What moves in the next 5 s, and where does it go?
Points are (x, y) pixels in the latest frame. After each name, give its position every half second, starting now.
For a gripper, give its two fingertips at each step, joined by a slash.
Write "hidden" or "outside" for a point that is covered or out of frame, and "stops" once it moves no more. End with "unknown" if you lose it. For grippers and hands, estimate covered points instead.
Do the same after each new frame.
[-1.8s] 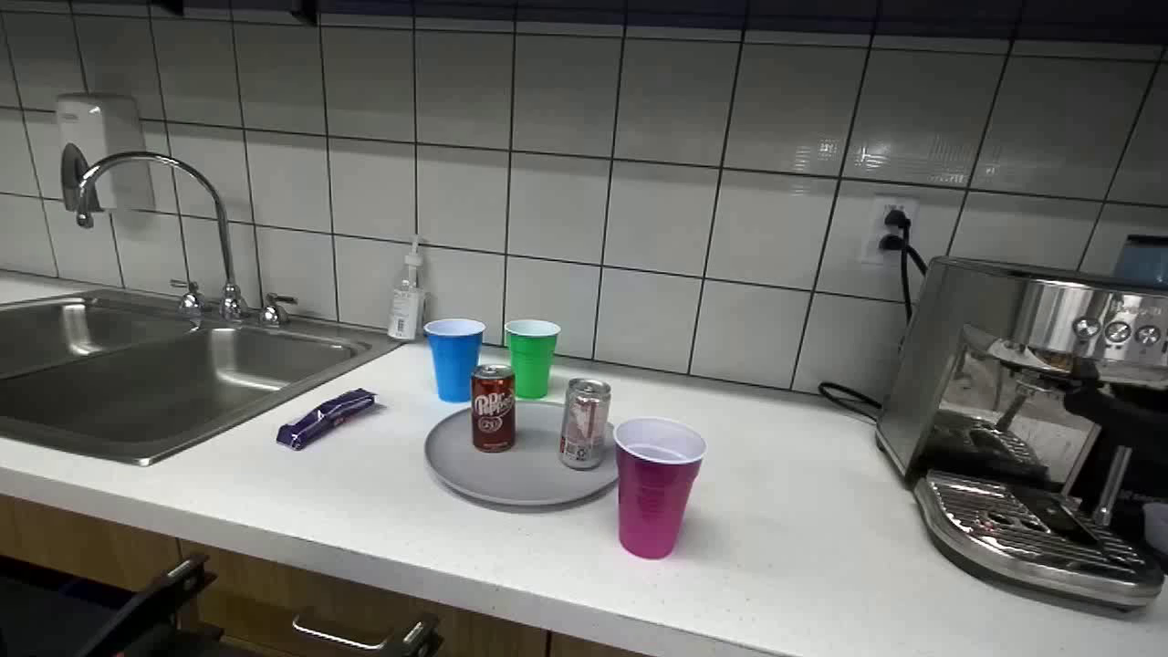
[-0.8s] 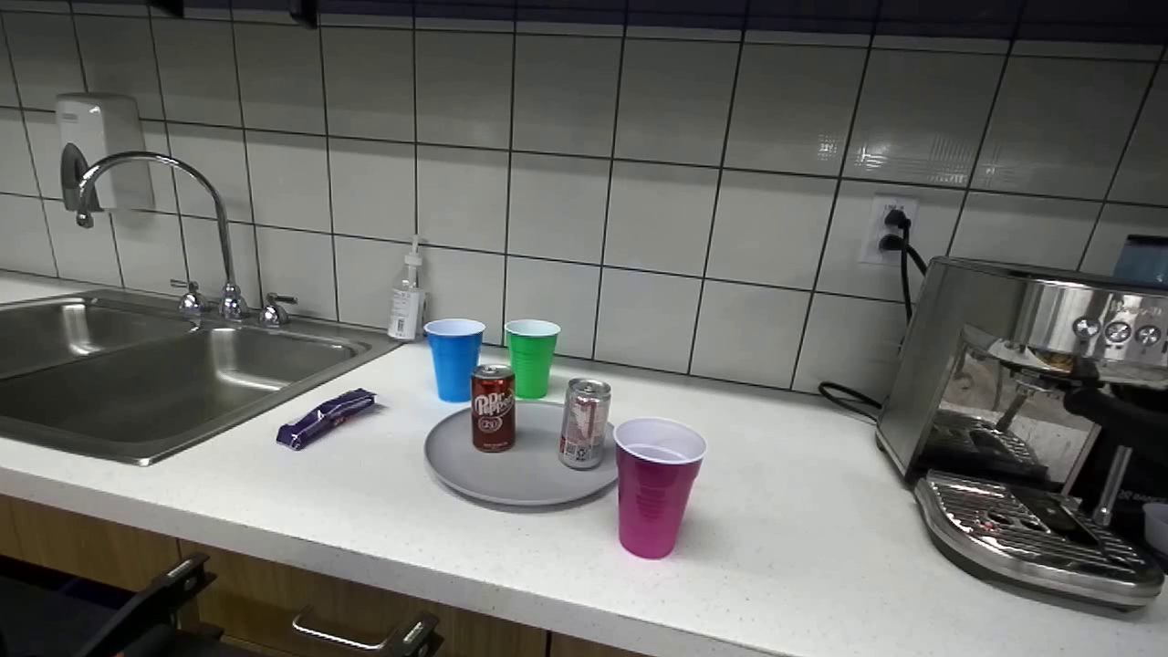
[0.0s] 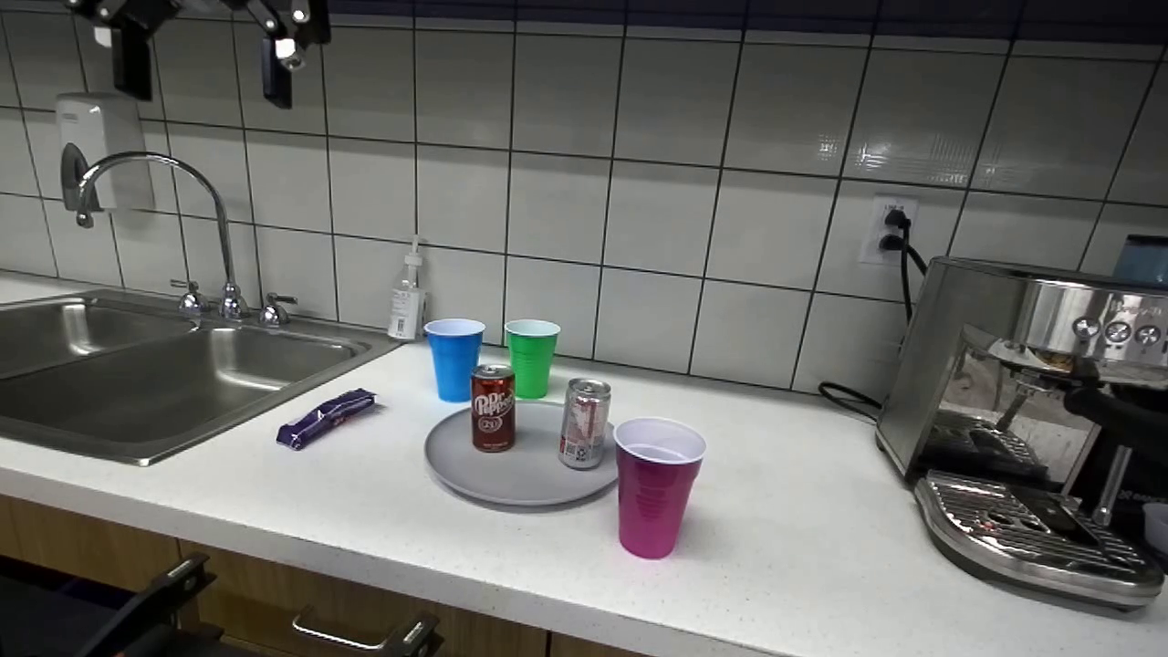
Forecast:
gripper: (281, 104)/(145, 94) (316, 186)/(194, 184) (359, 261)/(251, 260) (419, 289)/(329, 283) (452, 342)/(379, 330) (464, 379)/(400, 365) (464, 380)/(400, 366) (465, 380)/(403, 365) (485, 381)/(432, 363) (513, 384)/(467, 365) (515, 381)/(473, 363)

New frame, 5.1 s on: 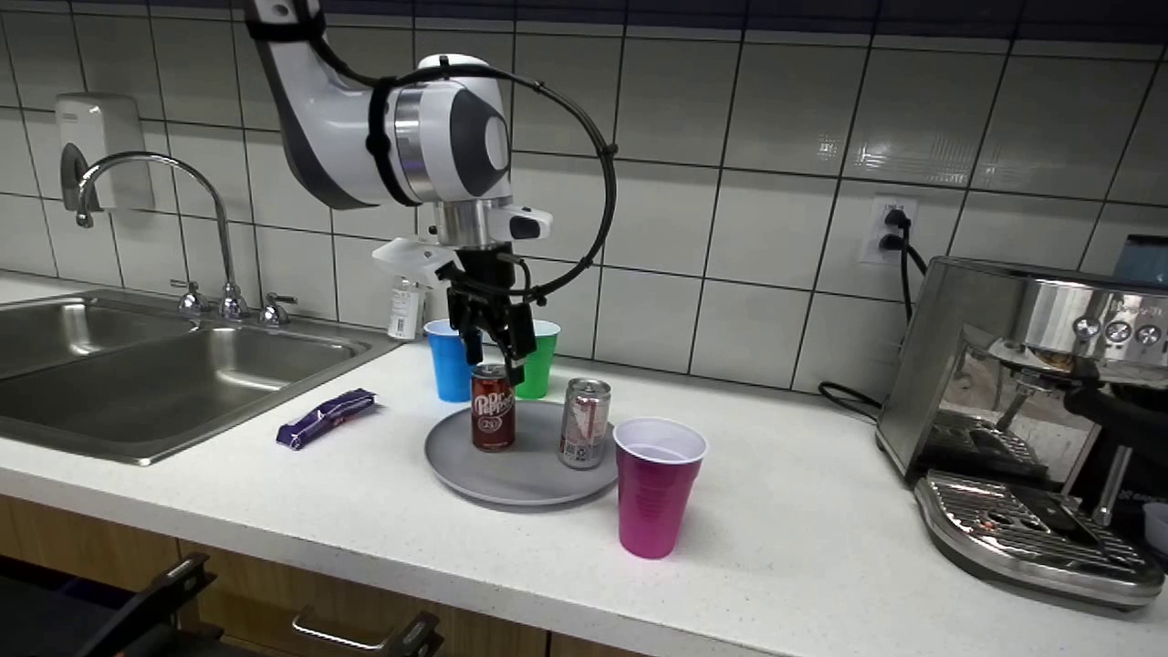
red Dr Pepper can: (493, 409) (493, 409) (494, 410) (495, 411) (489, 401) (441, 385) (402, 380) (384, 396) (367, 412) stops
gripper: (515, 383)/(474, 365) (515, 392)/(474, 375) (513, 397)/(482, 384) (511, 394)/(484, 383) (507, 390)/(480, 379) (463, 363)/(433, 353) (412, 364)/(380, 353) (389, 381)/(356, 369) (389, 393)/(353, 383) stops

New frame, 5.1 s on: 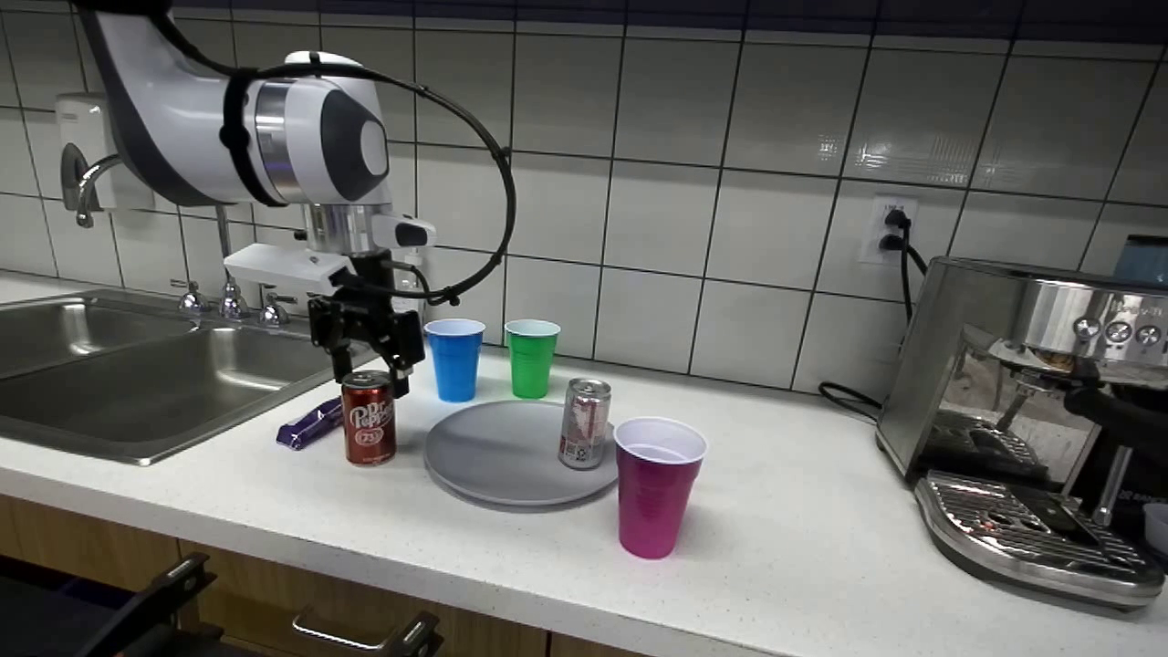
gripper: (399, 394)/(344, 382) (403, 380)/(348, 367) (441, 355)/(389, 341) (494, 343)/(444, 328) (541, 338)/(493, 323) (585, 344)/(540, 326) (605, 365)/(562, 346) (613, 384)/(574, 364) (609, 405)/(572, 384) (607, 417)/(574, 398) (602, 415)/(576, 401)

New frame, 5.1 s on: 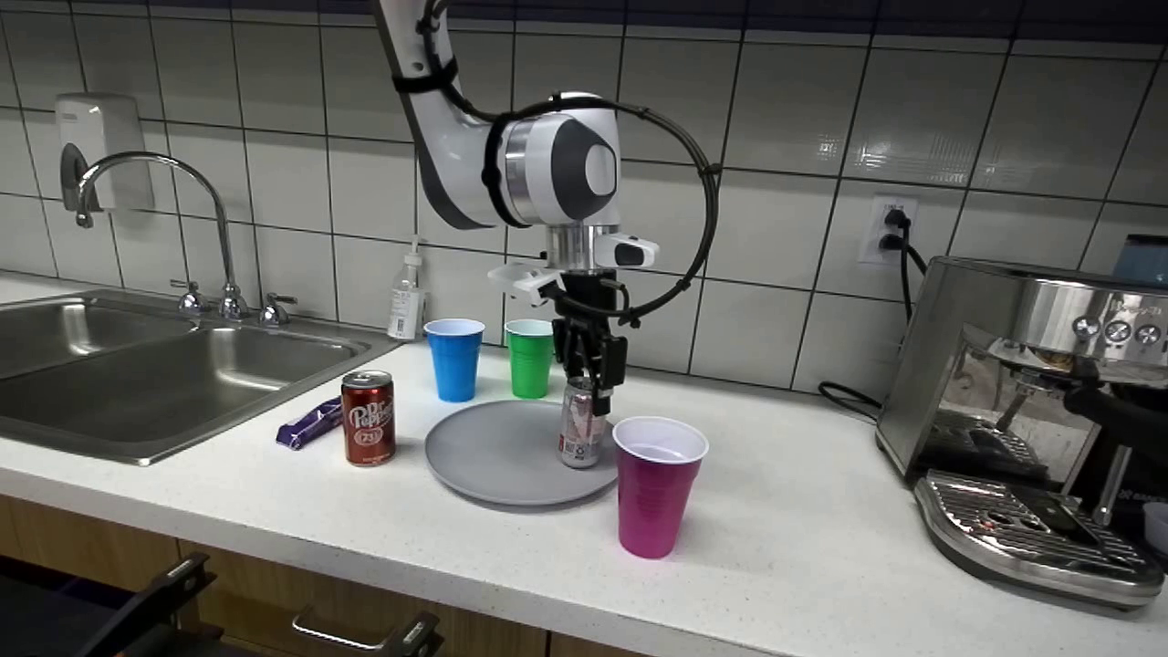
silver soda can: (584, 423) (608, 407) (631, 391) (674, 388) (713, 398) (735, 422) (739, 441) (735, 449) stops
gripper: (601, 415)/(576, 401) (613, 403)/(587, 389) (650, 385)/(624, 371) (695, 378)/(667, 365) (733, 391)/(704, 377) (755, 416)/(726, 400) (760, 435)/(732, 417) (757, 445)/(731, 426) (765, 439)/(725, 413) (739, 413)/(698, 389) (711, 392)/(668, 370)

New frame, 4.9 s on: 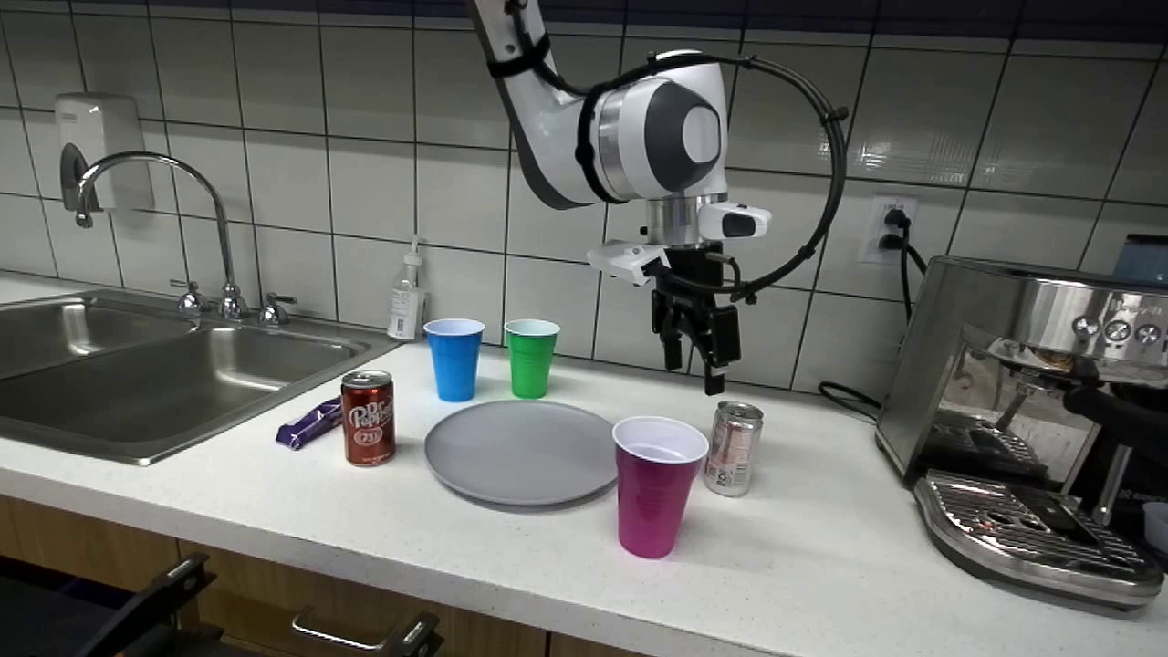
magenta plastic cup: (655, 485) (655, 485) (655, 485) (655, 485) (655, 485) (655, 485) (655, 484) (651, 471) (637, 433) (601, 422) (574, 423)
gripper: (716, 395)/(674, 373) (696, 386)/(649, 365) (656, 384)/(600, 364) (661, 408)/(593, 388) (658, 441)/(583, 421) (646, 463)/(584, 448) (624, 463)/(607, 458) (621, 449)/(618, 449) (608, 412)/(605, 411) (570, 397)/(567, 397) (545, 403)/(542, 403)

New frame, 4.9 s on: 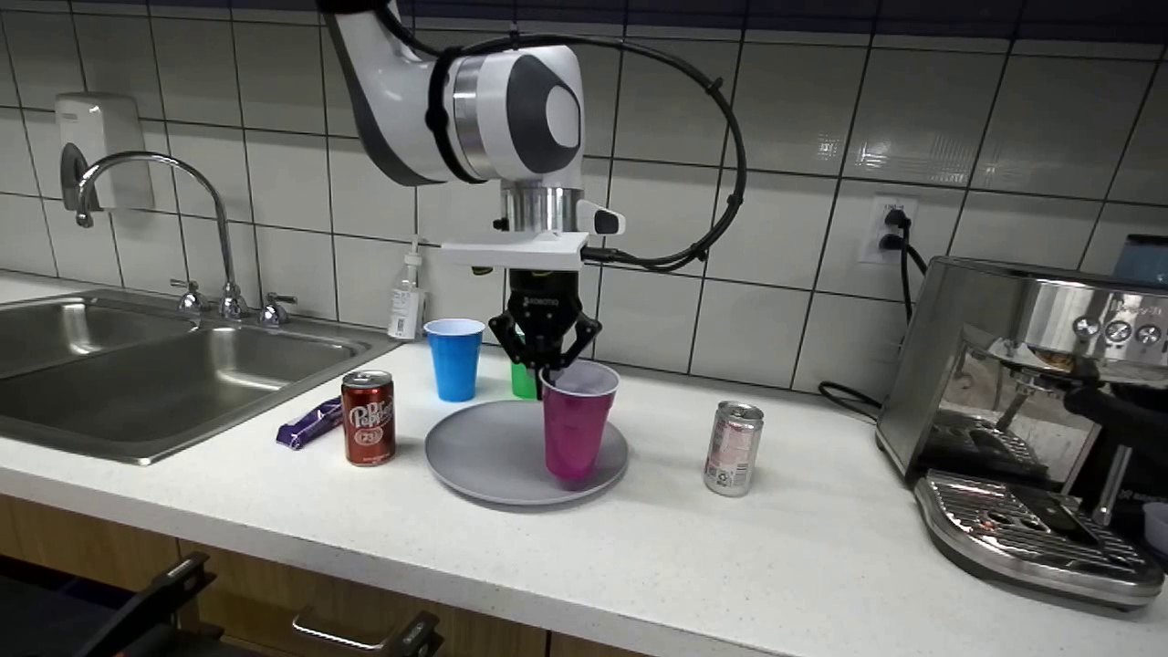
gripper: (547, 401)/(544, 400) (546, 412)/(536, 411) (569, 400)/(520, 397) (581, 371)/(514, 368) (585, 350)/(522, 344) (571, 356)/(520, 341) (560, 366)/(522, 346) (560, 357)/(527, 336) stops

